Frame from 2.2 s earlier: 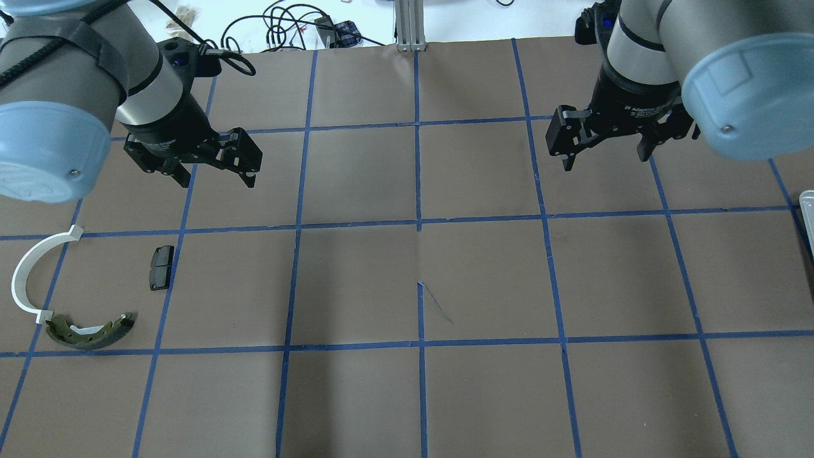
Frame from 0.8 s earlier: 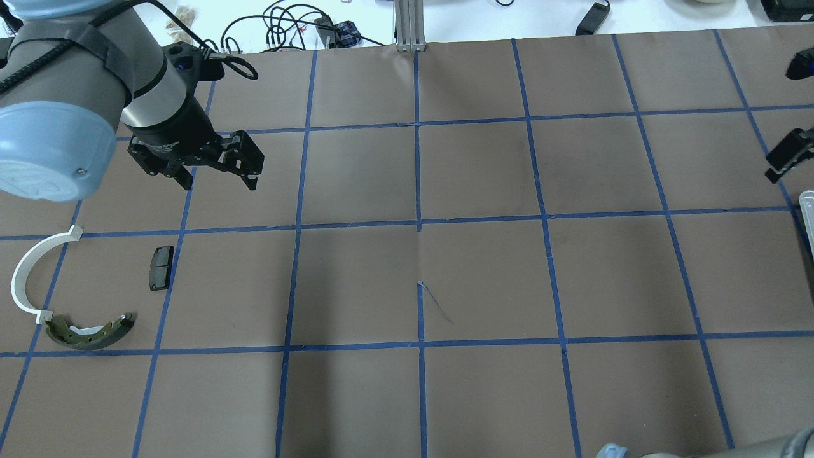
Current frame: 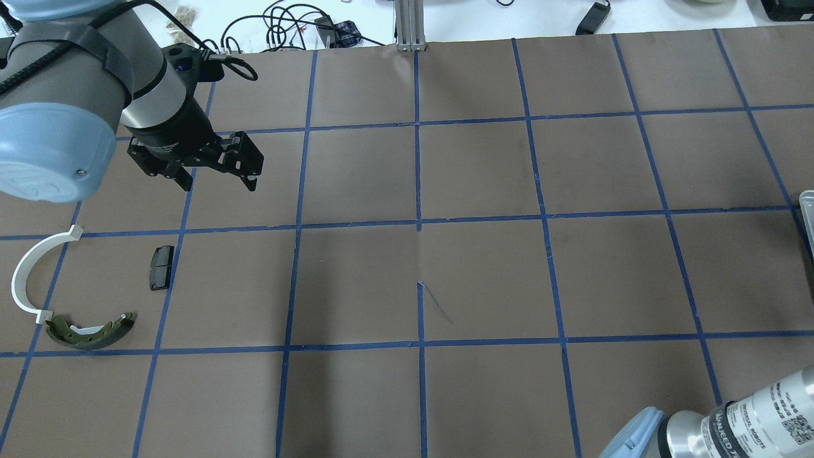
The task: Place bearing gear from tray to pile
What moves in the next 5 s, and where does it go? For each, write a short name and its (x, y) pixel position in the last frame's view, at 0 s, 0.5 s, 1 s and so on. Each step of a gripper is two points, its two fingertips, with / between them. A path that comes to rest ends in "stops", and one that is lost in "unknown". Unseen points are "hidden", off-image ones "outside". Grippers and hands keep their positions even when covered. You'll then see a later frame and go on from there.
small black bearing gear: hidden hidden hidden hidden hidden (524, 232) (456, 254) (422, 269) stops
robot's left gripper: (192, 187)/(251, 187) (192, 187)/(250, 188) (193, 190)/(251, 190) (191, 189)/(249, 190) (191, 188)/(249, 189) (191, 188)/(249, 188) (188, 186)/(247, 187) (188, 187)/(247, 187) (200, 193)/(257, 193) (261, 214)/(315, 217) (327, 248)/(377, 255)
robot's right gripper: outside outside outside outside (709, 198)/(721, 195) (551, 222)/(564, 220) (433, 257)/(446, 258) (416, 253)/(437, 258) (473, 188)/(524, 189) (625, 162)/(671, 145) (794, 188)/outside

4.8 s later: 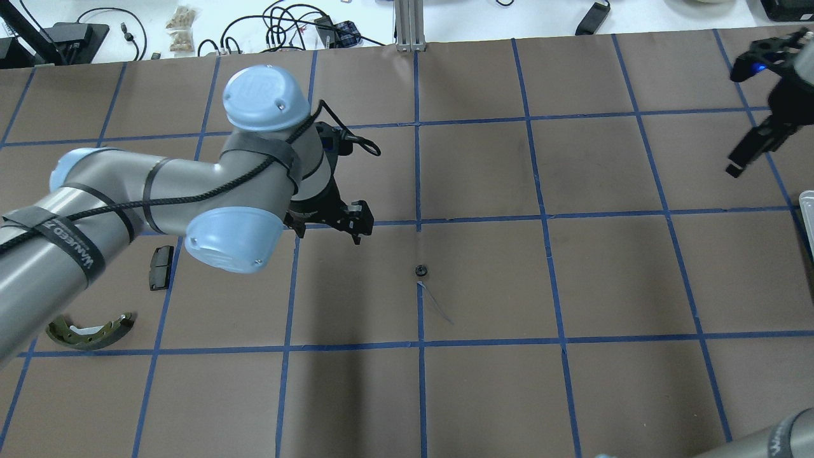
small black bearing gear: (421, 270) (421, 270) (421, 270) (421, 270) (421, 270) (421, 270) hidden (314, 200) (201, 195) (134, 208) (116, 242)
small black bearing gear: hidden hidden hidden hidden hidden hidden hidden hidden hidden (518, 212) (425, 254)
robot's left gripper: (304, 234)/(355, 240) (354, 257)/(402, 265) (377, 257)/(423, 266) (388, 260)/(430, 269) (391, 264)/(431, 274) (405, 268)/(419, 271) (398, 244)/(410, 246) (303, 181)/(316, 182) (178, 177)/(190, 177) (116, 217)/(127, 216) (106, 246)/(117, 245)
robot's right gripper: (733, 172)/(770, 148) outside outside outside outside outside outside outside (646, 183)/(654, 177) (494, 214)/(504, 211) (410, 257)/(421, 256)

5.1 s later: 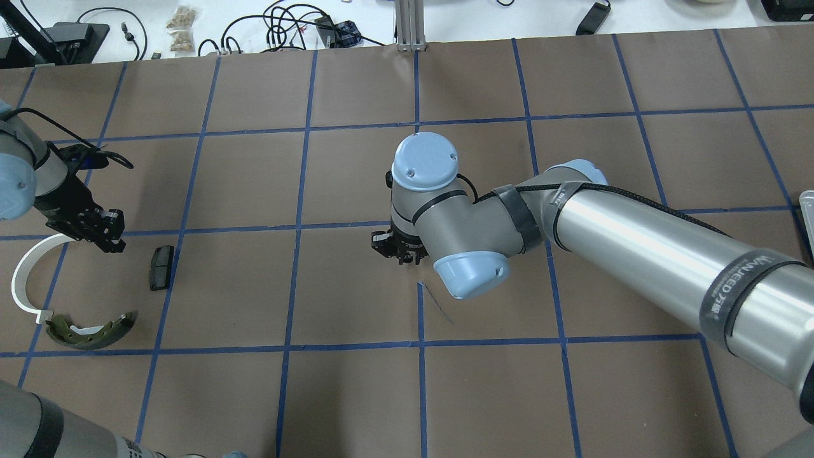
small black bearing gear: (113, 248) (122, 264) (128, 274) (128, 276) (128, 276) (128, 276) hidden hidden hidden hidden (128, 276)
small black bearing gear: (408, 261) (407, 268) (407, 268) (407, 268) (407, 268) (407, 268) (407, 268) (407, 268) (407, 268) (408, 270) (394, 250)
robot's left gripper: (109, 250)/(120, 249) (119, 267)/(129, 267) (120, 277)/(132, 276) (92, 265)/(132, 266) (156, 207)/(203, 207) (276, 205)/(324, 206) (346, 232)/(393, 233) (384, 253)/(429, 254) (393, 271)/(433, 272) (406, 276)/(421, 276) (401, 262)/(412, 262)
robot's right gripper: (405, 259)/(416, 259) (407, 235)/(442, 233) (470, 180)/(519, 168) (499, 139)/(555, 123) (531, 123)/(592, 109) (550, 129)/(615, 112) (551, 162)/(614, 146) (551, 174)/(613, 158) (548, 168)/(610, 151) stops

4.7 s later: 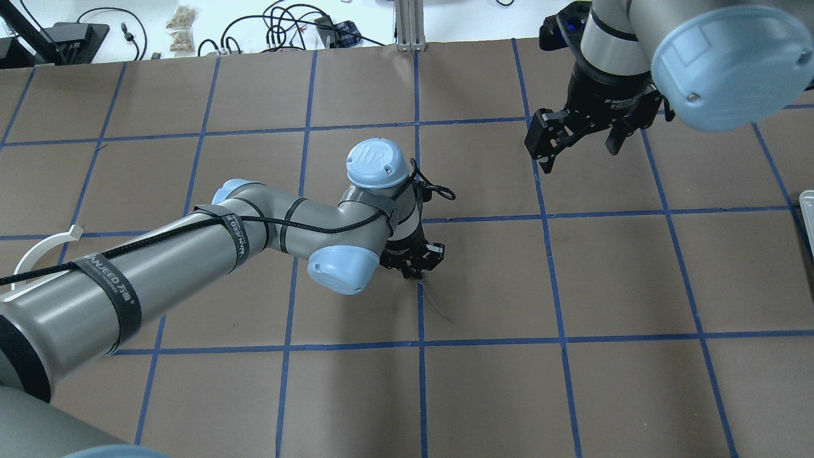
small black bearing gear: (410, 271) (385, 239) (278, 233) (161, 231) (108, 257) (115, 274) stops
robot's left gripper: (407, 276)/(419, 276) (385, 243)/(396, 243) (263, 193)/(275, 194) (146, 218)/(157, 218) (104, 261)/(113, 261) (109, 277)/(118, 278) (107, 281)/(116, 282) (93, 277)/(119, 279) (77, 265)/(116, 269) (84, 234)/(127, 238) (129, 203)/(179, 204)

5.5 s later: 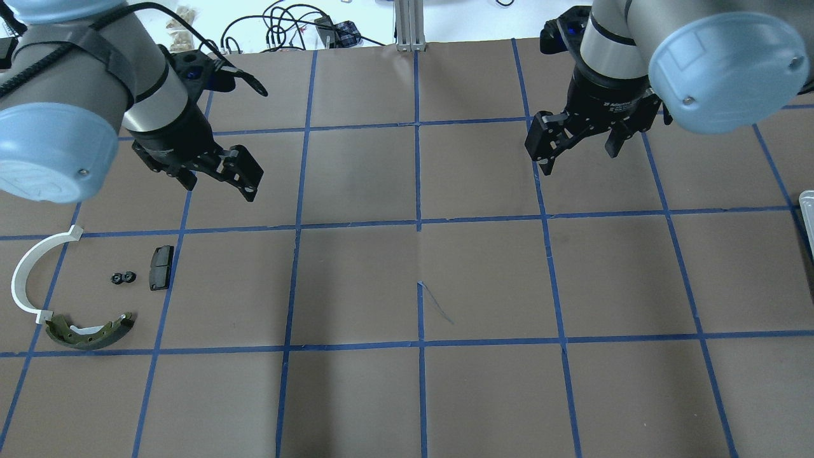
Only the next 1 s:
robot's left gripper: (195, 188)/(250, 198) (220, 198)/(277, 211) (199, 198)/(256, 208)

